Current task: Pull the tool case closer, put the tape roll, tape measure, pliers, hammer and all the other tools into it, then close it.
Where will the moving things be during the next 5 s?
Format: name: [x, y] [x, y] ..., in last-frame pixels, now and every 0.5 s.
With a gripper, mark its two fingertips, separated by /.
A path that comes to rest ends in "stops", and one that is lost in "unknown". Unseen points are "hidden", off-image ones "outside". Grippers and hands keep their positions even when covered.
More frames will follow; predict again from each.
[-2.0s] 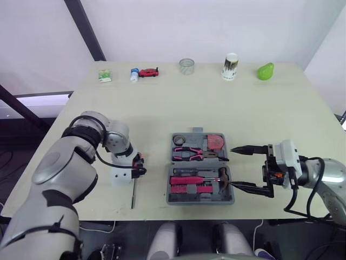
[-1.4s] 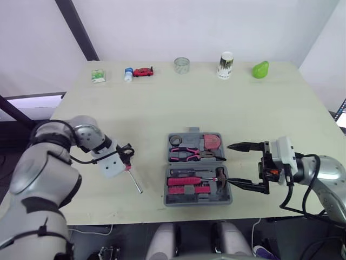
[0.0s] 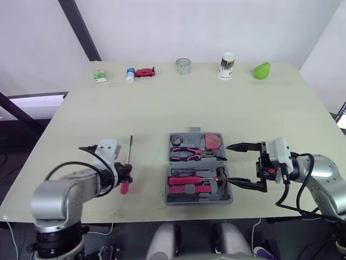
pink-handled screwdriver: [127, 168] [134, 171] [138, 172] [140, 171] [139, 170] [135, 168] [148, 167] [167, 176] [182, 189] [189, 193] [193, 196]
left gripper: [131, 168]/[124, 167] [137, 172]/[130, 171] [143, 174]/[134, 173] [144, 173]/[135, 173] [144, 170]/[136, 169] [139, 168]/[132, 166] [152, 170]/[148, 164] [172, 180]/[169, 172] [186, 193]/[184, 186] [194, 197]/[193, 190] [198, 201]/[197, 194]
right gripper: [224, 179]/[226, 147] [224, 179]/[226, 148] [224, 179]/[225, 148] [223, 177]/[225, 146] [222, 176]/[225, 145] [222, 176]/[224, 145] [223, 175]/[225, 145] [230, 180]/[232, 150] [242, 190]/[245, 159] [254, 195]/[255, 163] [257, 197]/[257, 165]

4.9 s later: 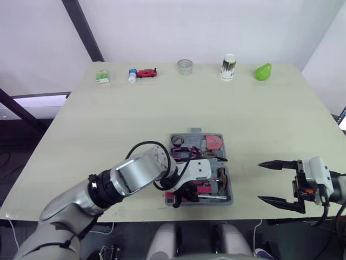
left gripper: [198, 200]/[197, 193] [200, 202]/[198, 194] [201, 204]/[200, 193] [208, 198]/[206, 187] [207, 195]/[205, 187] [201, 193]/[200, 191] [200, 196]/[199, 193] [191, 178]/[190, 176] [169, 159]/[169, 158] [157, 162]/[156, 160] [160, 166]/[159, 165]
right gripper: [257, 197]/[258, 165] [255, 196]/[256, 164] [253, 197]/[254, 165] [251, 196]/[253, 164] [249, 193]/[251, 162] [247, 191]/[249, 159] [246, 190]/[248, 159] [242, 179]/[248, 154] [238, 167]/[242, 157] [231, 165]/[232, 163] [223, 165]/[224, 164]

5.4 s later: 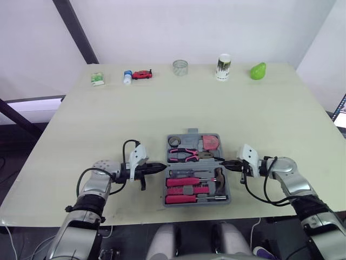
pink-handled screwdriver: [192, 199] [193, 199] [194, 204] [195, 208] [195, 211] stops
grey tool case: [196, 170] [197, 170] [198, 174] [198, 178] [199, 180] stops
black tape roll: [174, 142] [174, 142] [175, 145] [176, 148] [176, 149] [176, 149] [176, 149] [176, 149] [175, 149] [174, 148] [174, 147]
pink tape measure: [210, 142] [211, 142] [212, 145] [213, 148] [214, 150] [214, 151] [214, 151] [214, 151] [213, 150] [213, 149] [213, 147]
pink and black pliers: [194, 155] [194, 155] [195, 159] [195, 162] stops
pink-handled hammer: [197, 181] [197, 181] [198, 185] [199, 189] stops
clear tester screwdriver: [188, 172] [188, 172] [189, 176] [189, 180] stops
left gripper: [167, 167]/[167, 165] [169, 166]/[169, 165] [171, 170]/[170, 168] [172, 173]/[171, 172] [172, 175]/[171, 173] [172, 175]/[171, 174] [168, 175]/[167, 173] [176, 183]/[175, 181] [192, 198]/[191, 195] [194, 204]/[193, 202] [184, 201]/[182, 196]
right gripper: [219, 164]/[220, 163] [219, 164]/[220, 163] [221, 167]/[222, 166] [222, 171]/[223, 170] [222, 173]/[224, 172] [223, 174]/[224, 173] [229, 171]/[230, 170] [230, 158]/[235, 153] [221, 148]/[226, 143] [212, 150]/[214, 148] [213, 155]/[215, 150]

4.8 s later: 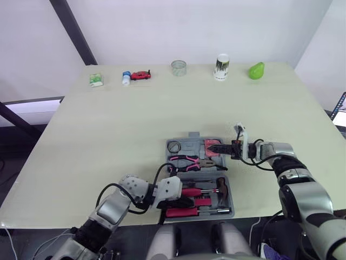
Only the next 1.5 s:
grey tool case: [198, 179] [198, 185] [199, 191] [200, 198]
left gripper: [194, 205]/[193, 202] [173, 196]/[170, 189] [152, 187]/[146, 177] [131, 179]/[123, 164]
right gripper: [207, 148]/[209, 147] [219, 162]/[222, 153] [230, 175]/[236, 160] [242, 188]/[249, 166]

